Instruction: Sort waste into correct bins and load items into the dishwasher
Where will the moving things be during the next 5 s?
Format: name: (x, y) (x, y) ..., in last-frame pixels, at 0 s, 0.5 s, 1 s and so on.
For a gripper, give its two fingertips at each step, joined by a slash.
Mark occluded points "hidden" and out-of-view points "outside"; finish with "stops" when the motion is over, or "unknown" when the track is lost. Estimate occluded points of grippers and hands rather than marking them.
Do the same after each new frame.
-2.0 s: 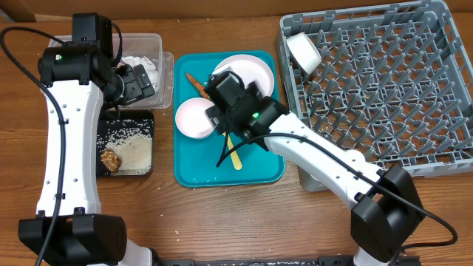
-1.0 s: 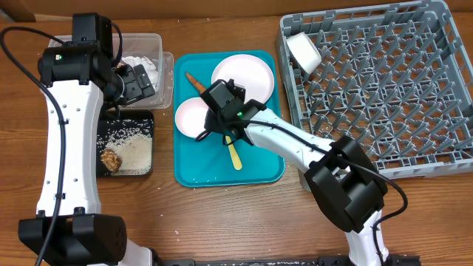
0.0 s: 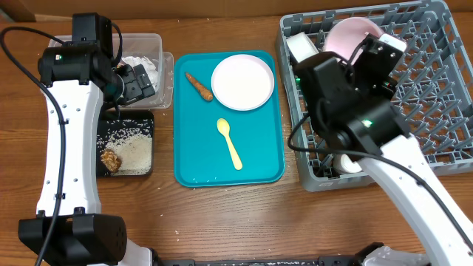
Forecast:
small pink bowl: (353, 41) (340, 69) (333, 79) (322, 95) (316, 105) stops
pink plate: (242, 82) (242, 82) (242, 82) (242, 82) (242, 82) (242, 82) (242, 82) (230, 88) (229, 83) (289, 40) (338, 40)
small carrot: (200, 87) (200, 87) (200, 87) (200, 87) (200, 87) (200, 87) (200, 87) (189, 87) (186, 86) (182, 86) (182, 86)
robot's right gripper: (382, 68)/(382, 68) (349, 78)/(349, 78) (343, 87)/(343, 87) (324, 105)/(333, 104) (262, 92)/(300, 89) (236, 79)/(259, 87) (242, 100)/(256, 108) (251, 108)/(253, 109) (261, 88)/(261, 88) (339, 38)/(340, 38) (379, 57)/(379, 57)

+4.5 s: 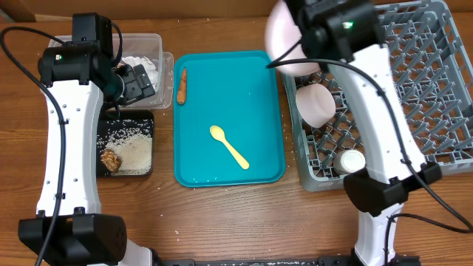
pink plate: (293, 37) (341, 40) (366, 46) (365, 55) stops
yellow plastic spoon: (228, 146) (228, 146) (228, 146) (228, 146) (228, 146) (228, 146) (228, 146) (225, 150) (217, 152) (208, 149) (205, 148)
robot's right gripper: (349, 36)/(350, 36) (379, 60)/(379, 60) (378, 73)/(380, 75) (339, 66)/(364, 75) (264, 65)/(304, 63) (209, 136)/(234, 125) (206, 141)/(227, 132) (215, 143)/(223, 141) (219, 147)/(219, 147) (204, 134)/(223, 129) (192, 145)/(210, 133)

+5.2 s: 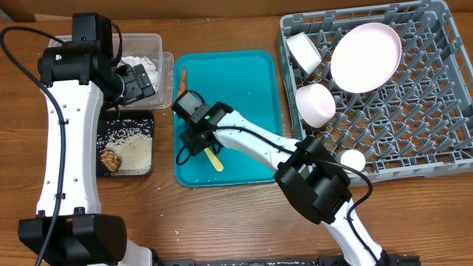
pink plate: (366, 58) (373, 66) (374, 67) (374, 67) (374, 67) (373, 67) (371, 66) (368, 64) (364, 63) (359, 44) (354, 26)
yellow plastic spoon: (205, 148) (205, 149) (207, 150) (220, 134) (286, 114) (354, 119) (363, 122) (358, 124) (353, 126) stops
robot's right gripper: (193, 141)/(210, 130) (193, 137)/(207, 129) (199, 137)/(204, 135) (217, 124)/(217, 124) (347, 72)/(348, 73) (385, 114)/(388, 117) (371, 89)/(397, 115) (384, 85)/(395, 99) (385, 90)/(385, 90) (407, 70)/(407, 70) (399, 34)/(399, 34)

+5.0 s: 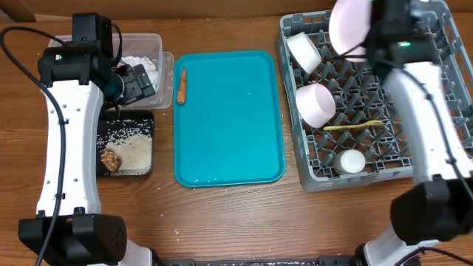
pink plate: (354, 26) (363, 32) (358, 42) (350, 53) stops
small carrot: (182, 86) (182, 86) (182, 86) (182, 86) hidden hidden hidden (183, 88) (189, 93) (188, 86) hidden
robot's left gripper: (108, 108)/(146, 91) (108, 108)/(146, 91) (108, 108)/(146, 91) (106, 95)/(144, 78) (140, 78)/(176, 67) (202, 71)/(237, 71) (187, 72)/(219, 72) (181, 87)/(209, 87) (184, 105)/(200, 105) (189, 100)/(192, 100) (168, 63)/(173, 63)
robot's right gripper: (399, 34)/(399, 34) (396, 47)/(397, 47) (378, 59)/(388, 61) (360, 49)/(402, 58) (380, 45)/(430, 62) (371, 70)/(419, 87) (365, 77)/(411, 93) (357, 81)/(403, 95) (357, 81)/(402, 96) (357, 83)/(403, 97) (356, 90)/(401, 104)

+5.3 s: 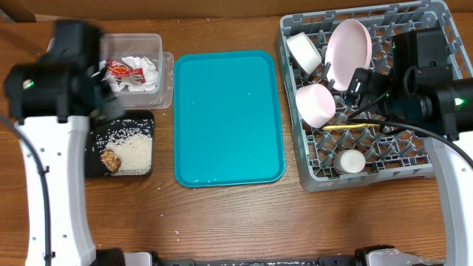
robot's left gripper: (93, 119)/(99, 117) (95, 157)/(97, 153) (105, 153)/(113, 140) (91, 138)/(107, 119) (99, 119)/(124, 104) (130, 109)/(173, 104) stops
robot's right gripper: (352, 91)/(397, 104) (349, 91)/(394, 105) (349, 91)/(394, 105) (349, 90)/(393, 104) (357, 88)/(403, 102) (399, 146)/(452, 157) (394, 166)/(448, 177) (388, 114)/(441, 118) (352, 142)/(391, 141) (342, 149)/(378, 147) (341, 149)/(378, 147)

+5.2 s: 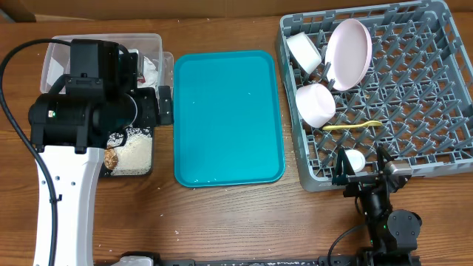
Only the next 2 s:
robot's left gripper: (128, 108)/(171, 104) (113, 109)/(162, 111) (123, 152)/(165, 151) (129, 157)/(169, 156) (129, 157)/(169, 156)

